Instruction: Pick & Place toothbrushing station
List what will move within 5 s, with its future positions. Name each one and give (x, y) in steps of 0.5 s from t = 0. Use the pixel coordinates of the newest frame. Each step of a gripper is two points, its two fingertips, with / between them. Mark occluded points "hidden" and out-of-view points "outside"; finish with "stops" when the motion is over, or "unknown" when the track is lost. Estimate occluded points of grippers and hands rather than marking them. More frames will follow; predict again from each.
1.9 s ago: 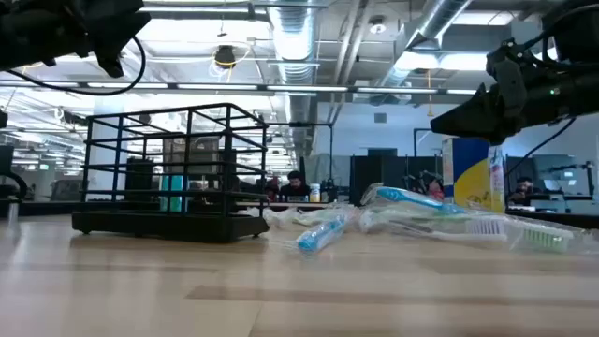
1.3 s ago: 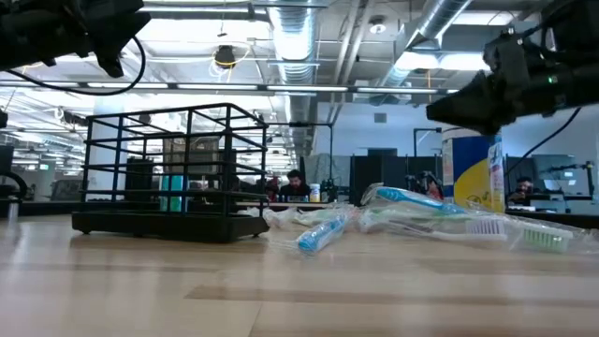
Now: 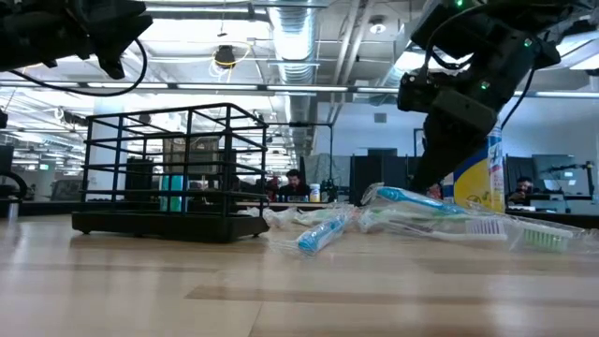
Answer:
wrapped orange toothbrush: (386, 215) (386, 215) (386, 215) (356, 192) (337, 131) (328, 77) (328, 56) (336, 55) (344, 60) (340, 62) (295, 46)
robot's left gripper: (152, 21)/(147, 10) (155, 24)/(149, 14) (155, 24)/(149, 13) (155, 24)/(150, 14) (167, 37)/(161, 27) (230, 34)/(227, 25) (305, 32)/(307, 19) (345, 35)/(348, 16) (368, 41)/(373, 24) (370, 24)/(371, 22) (356, 14)/(356, 13)
robot's right gripper: (411, 195)/(412, 196) (412, 229)/(413, 225) (416, 226)/(416, 225) (406, 180)/(406, 180) (379, 85)/(379, 85) (367, 39)/(367, 39) (369, 13)/(369, 13) stops

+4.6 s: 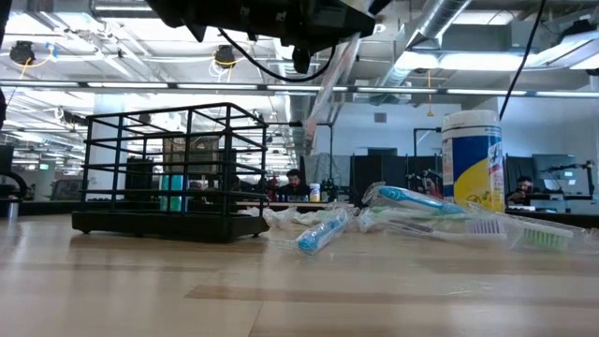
wrapped orange toothbrush: (339, 62) (284, 42) (230, 22) (163, 39) (155, 47) (145, 53) (131, 77) (131, 92) (131, 114) (133, 122) (136, 124)
robot's left gripper: (371, 23)/(371, 22) (344, 4)/(344, 4) outside outside (195, 1)/(195, 0) (180, 12)/(180, 12) (163, 37)/(163, 36) (165, 43)/(165, 42) (170, 68)/(170, 67) (174, 79)/(169, 74) (179, 75)/(166, 60)

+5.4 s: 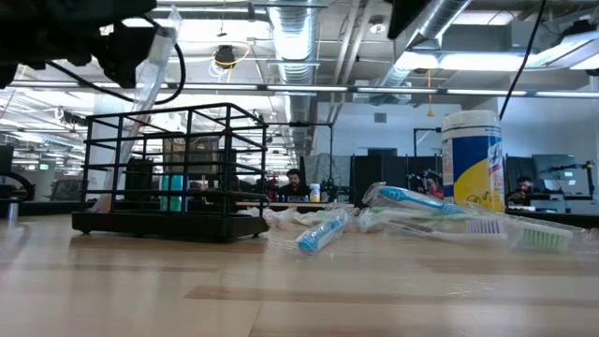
wrapped blue toothbrush: (442, 206) (442, 206) (442, 206) (442, 206) (441, 206) (440, 206) (436, 207) (422, 181) (402, 122) (384, 54) (342, 15)
wrapped green toothbrush: (477, 226) (477, 226) (477, 226) (477, 226) (477, 226) (477, 226) (479, 224) (480, 224) (489, 226) (504, 229) (504, 229)
robot's left gripper: (175, 30)/(155, 3) outside outside outside outside outside outside outside outside outside outside
robot's right gripper: (396, 35)/(391, 41) (439, 99)/(432, 102) (467, 154)/(458, 154) (485, 190)/(469, 187) (477, 207)/(458, 201) (483, 224)/(467, 219) (475, 223)/(474, 223) (457, 167)/(457, 167) (422, 92)/(422, 92) (384, 36)/(384, 36) outside

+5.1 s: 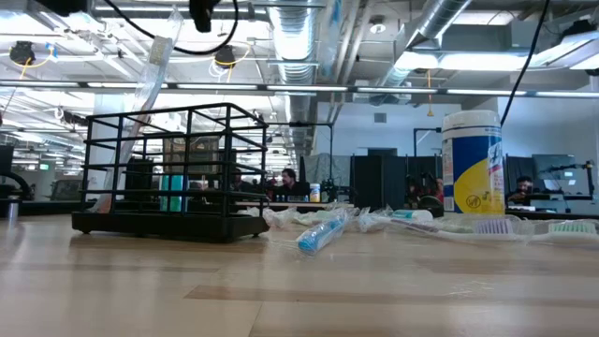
wrapped orange toothbrush: (136, 124) (136, 124) (136, 124) (136, 124) (136, 124) (136, 124) (136, 124) (136, 124) (136, 124) (125, 123) (119, 123)
wrapped blue toothbrush: (333, 7) (318, 3) (319, 2) (319, 2) (307, 2) (252, 2) (198, 2) (172, 6) (159, 12) (147, 39) (138, 69)
robot's left gripper: outside outside outside outside outside outside outside outside outside outside (156, 33)/(156, 32)

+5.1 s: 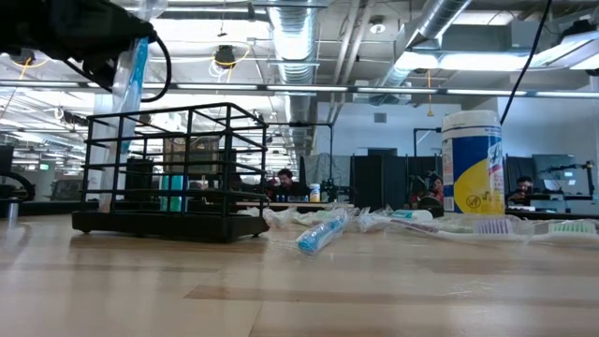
wrapped blue toothbrush: (137, 75) (134, 95) (132, 108) (132, 116) stops
robot's left gripper: (155, 34)/(155, 33) (156, 58)/(155, 58) (155, 67)/(153, 65) (155, 82)/(152, 78) (151, 65)/(138, 49) (149, 46)/(134, 27) (149, 4)/outside outside outside outside outside
robot's right gripper: outside outside outside outside outside outside/(366, 1) (418, 72)/(413, 77) (478, 148)/(471, 150) (505, 193)/(500, 194) (526, 226)/(522, 225) (550, 244)/(546, 242)

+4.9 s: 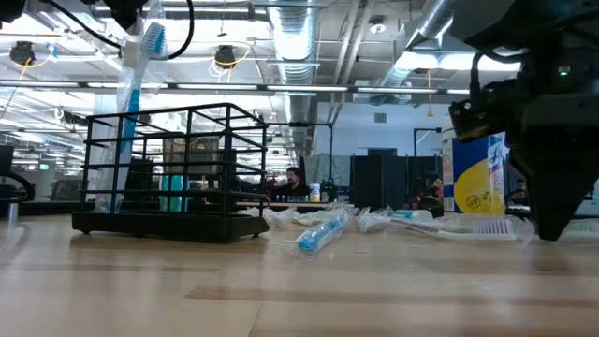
wrapped green toothbrush: (504, 229) (482, 197) (456, 161) (417, 113) (380, 70) (350, 45) (320, 20) (307, 5) hidden (275, 7) (273, 7)
wrapped purple toothbrush: (452, 230) (444, 231) (437, 232) stops
robot's left gripper: outside outside outside outside outside (292, 3)/(292, 14) (287, 3)/(287, 17) outside/(284, 14) outside/(286, 9) outside/(286, 2) (284, 2)/(284, 2)
robot's right gripper: (549, 244)/(544, 242) (540, 232)/(540, 232) (499, 155)/(499, 155) (455, 98)/(455, 98) (403, 69)/(403, 69) (343, 36)/(343, 36) (314, 21)/(314, 21) outside outside outside outside

